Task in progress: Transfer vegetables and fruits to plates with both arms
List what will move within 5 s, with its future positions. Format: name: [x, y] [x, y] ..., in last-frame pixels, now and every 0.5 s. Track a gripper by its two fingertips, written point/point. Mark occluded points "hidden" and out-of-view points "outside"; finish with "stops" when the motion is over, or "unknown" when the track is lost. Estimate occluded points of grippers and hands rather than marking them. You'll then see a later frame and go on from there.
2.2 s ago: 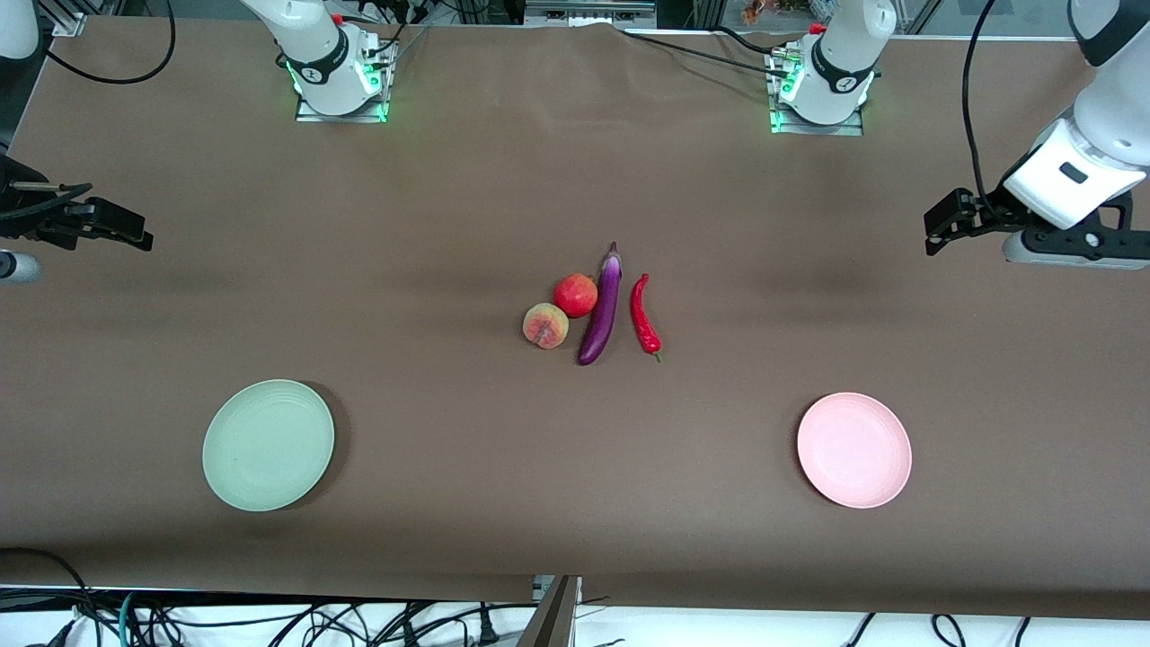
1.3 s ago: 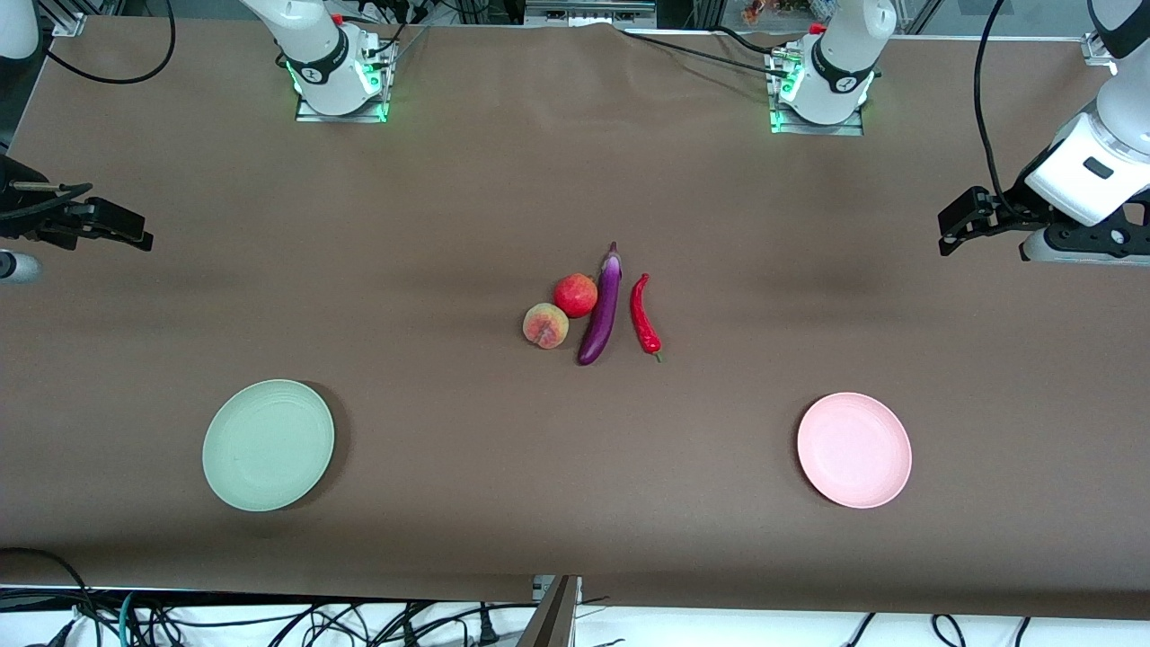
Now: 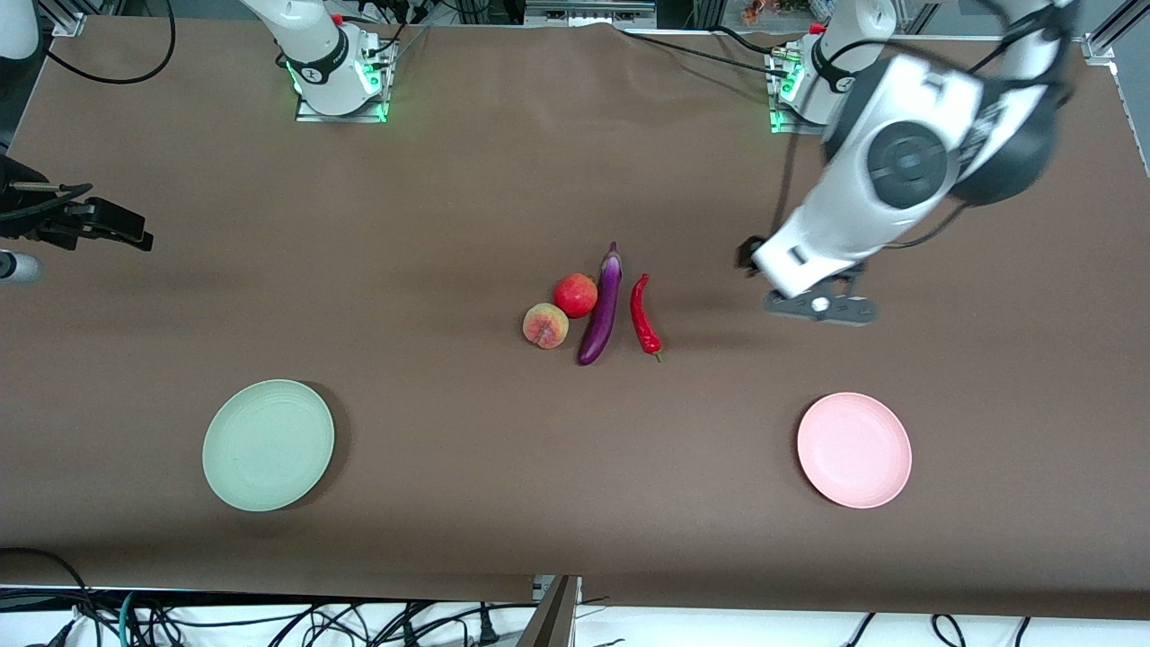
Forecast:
red chili pepper: [643, 316] [643, 316] hidden hidden hidden hidden hidden hidden hidden hidden [825, 428]
robot's left gripper: [753, 271]/[815, 279] [644, 312]/[696, 307] [633, 322]/[660, 318] [638, 328]/[650, 326] [689, 362]/[703, 361] [790, 423]/[805, 427] [816, 435]/[830, 441] [828, 436]/[844, 443] [809, 432]/[858, 452] [796, 413]/[847, 436] [777, 391]/[827, 416]
robot's right gripper: [77, 243]/[146, 244] [100, 256]/[168, 255] [106, 264]/[173, 263] [118, 270]/[183, 270] [203, 297]/[264, 303] [343, 330]/[396, 342] [454, 336]/[500, 355] [503, 337]/[545, 356] [516, 331]/[558, 349] [523, 327]/[565, 344] [525, 331]/[562, 345]

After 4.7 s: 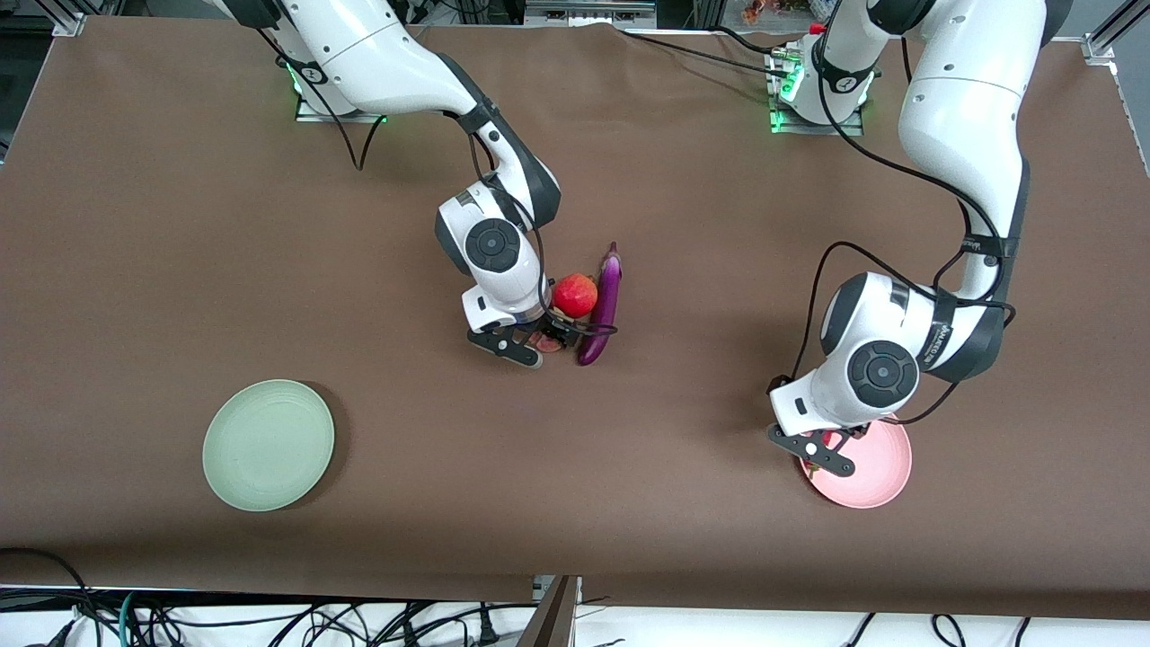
yellow-pink peach: [544, 329] [534, 345] [381, 385] [257, 418] [241, 435] stops
robot's left gripper: [784, 399]/[834, 424] [774, 388]/[824, 414] [685, 347]/[732, 372] [568, 305]/[613, 324] [573, 330]/[615, 348] [592, 339]/[610, 347] [643, 369]/[662, 377] [761, 417]/[780, 431] [841, 453]/[859, 469] [832, 458]/[853, 478] [820, 452]/[864, 491]
robot's right gripper: [525, 328]/[563, 343] [512, 343]/[551, 356] [358, 395]/[404, 398] [232, 431]/[276, 421] [227, 452]/[270, 439] [223, 460]/[273, 445] [302, 428]/[351, 423] [455, 366]/[503, 372] [533, 325]/[582, 328] [547, 308]/[595, 310] [545, 302]/[591, 302]

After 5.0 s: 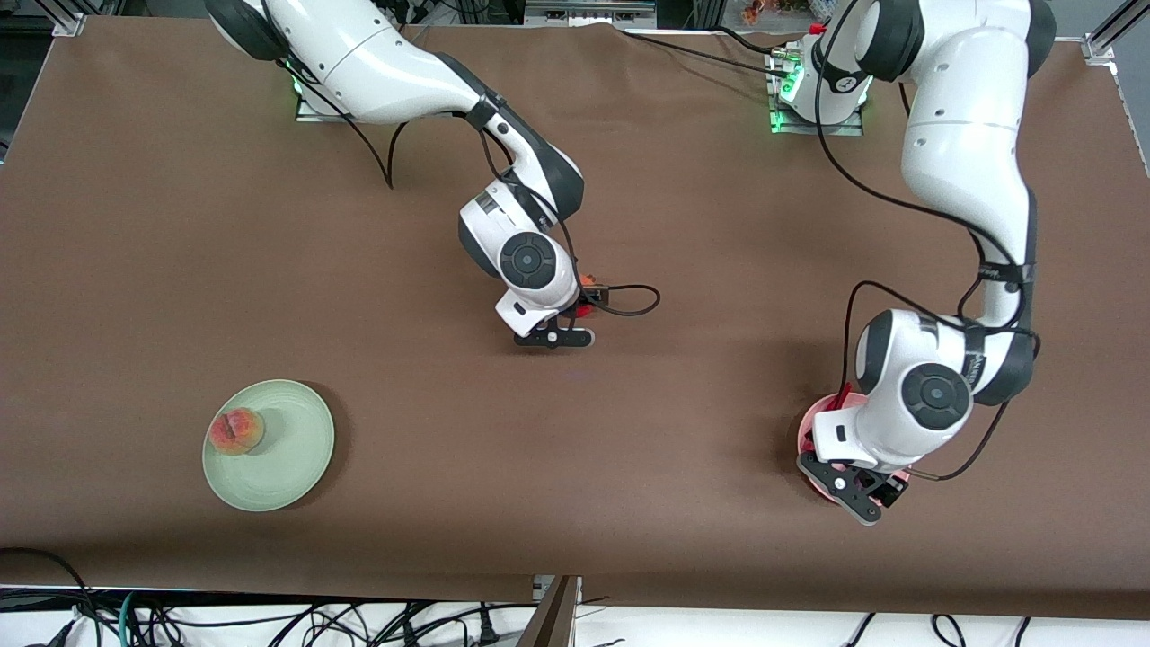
red pomegranate: [575, 295] [575, 295] [563, 307] [552, 319] [493, 344] [341, 391] [291, 409] [284, 424] stops
robot's left gripper: [820, 452]/[864, 491] [818, 398]/[869, 436] [832, 362]/[896, 391] [869, 318]/[943, 328] [905, 259]/[977, 260] [899, 256]/[970, 257] [899, 261]/[969, 262] [900, 261]/[971, 262] [903, 262]/[974, 263] [902, 261]/[976, 263] [913, 260]/[987, 262]
robot's right gripper: [545, 302]/[592, 302] [547, 303]/[593, 303] [551, 304]/[593, 305] [551, 311]/[588, 312] [469, 360]/[509, 362] [313, 410]/[355, 405] [249, 428]/[290, 419] [252, 443]/[302, 431] [200, 411]/[261, 397] [146, 314]/[215, 301] [96, 241]/[171, 231]

